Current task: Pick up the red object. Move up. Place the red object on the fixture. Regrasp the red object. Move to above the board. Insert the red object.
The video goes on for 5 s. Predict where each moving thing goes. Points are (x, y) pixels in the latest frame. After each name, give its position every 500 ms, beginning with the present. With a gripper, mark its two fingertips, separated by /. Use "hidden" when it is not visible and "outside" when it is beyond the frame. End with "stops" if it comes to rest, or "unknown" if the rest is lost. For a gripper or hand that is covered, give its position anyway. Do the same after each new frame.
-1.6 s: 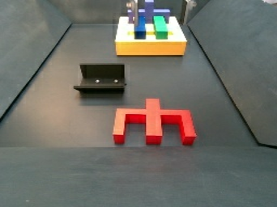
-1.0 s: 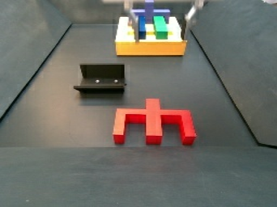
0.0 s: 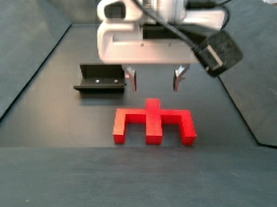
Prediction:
red three-pronged block: (154, 121) (154, 120) (154, 119) (154, 119) (155, 120) (156, 120) (155, 108) (148, 96) (132, 79) (121, 67) (111, 54)
gripper: (135, 88)/(172, 88) (134, 104)/(170, 104) (142, 111)/(163, 110) (144, 110)/(159, 110) (145, 110)/(161, 110) (145, 111)/(160, 111) (145, 96)/(163, 96) (137, 87)/(154, 88) (125, 65)/(141, 65) (117, 48)/(132, 47) (104, 45)/(119, 44)

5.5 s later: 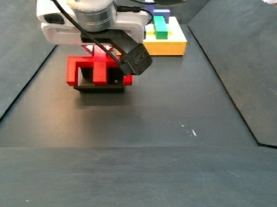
gripper: (93, 55)/(107, 55) (93, 54)/(107, 56) (92, 52)/(105, 54) (87, 53)/(101, 54) (95, 55)/(109, 56) (84, 41)/(115, 44) (81, 29)/(114, 32) (78, 35)/(113, 38) (80, 34)/(114, 35) (84, 30)/(116, 31) (87, 39)/(119, 39)

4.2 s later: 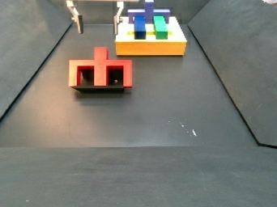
red three-pronged block: (101, 70) (101, 70) (101, 70) (101, 70) (101, 70) (100, 69) (99, 69) (98, 68) (99, 68) (102, 69) (97, 46)
gripper: (82, 32)/(114, 33) (85, 32)/(117, 33) (87, 41)/(120, 41) (87, 45)/(119, 46) (86, 56)/(117, 57) (82, 59)/(114, 60) (84, 60)/(114, 61) (92, 59)/(106, 60) (93, 59)/(107, 60) (96, 60)/(110, 60) (90, 42)/(105, 42)

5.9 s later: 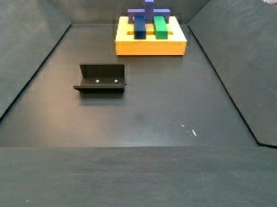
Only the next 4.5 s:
red three-pronged block: hidden hidden hidden hidden hidden (143, 2) (148, 7) (150, 7) (151, 13) (151, 17)
gripper: outside outside outside outside outside outside outside/(153, 0) outside (145, 3)/(157, 3) (145, 8)/(156, 8)

